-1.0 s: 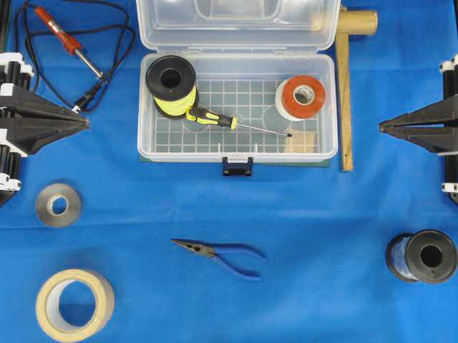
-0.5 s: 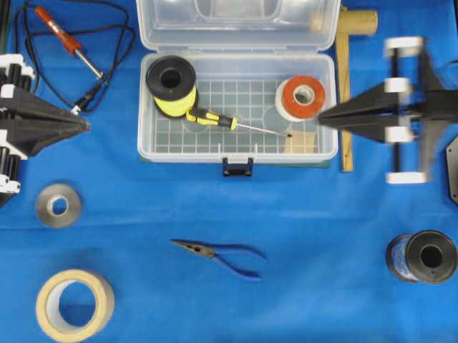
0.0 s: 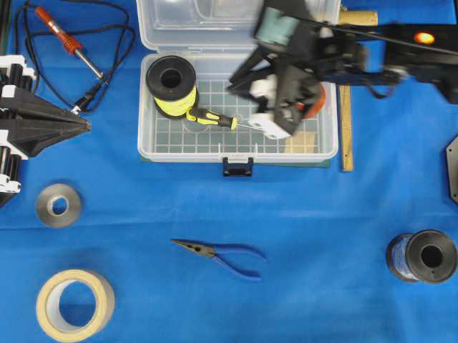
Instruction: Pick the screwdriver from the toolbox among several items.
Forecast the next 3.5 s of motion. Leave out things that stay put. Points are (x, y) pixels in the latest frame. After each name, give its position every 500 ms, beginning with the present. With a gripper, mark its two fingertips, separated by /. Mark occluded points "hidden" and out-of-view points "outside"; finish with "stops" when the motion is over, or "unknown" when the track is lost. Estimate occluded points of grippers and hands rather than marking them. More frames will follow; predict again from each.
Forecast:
yellow and black screwdriver: (233, 123) (233, 123) (235, 120) (240, 112) (233, 180) (226, 225) (225, 232) (225, 232)
robot's right gripper: (226, 94)/(234, 76) (205, 119)/(227, 88) (217, 132)/(237, 106) (227, 120)/(236, 107) (221, 177)/(230, 160) (206, 234)/(214, 218) (209, 238)/(217, 223) (207, 226)/(227, 184)

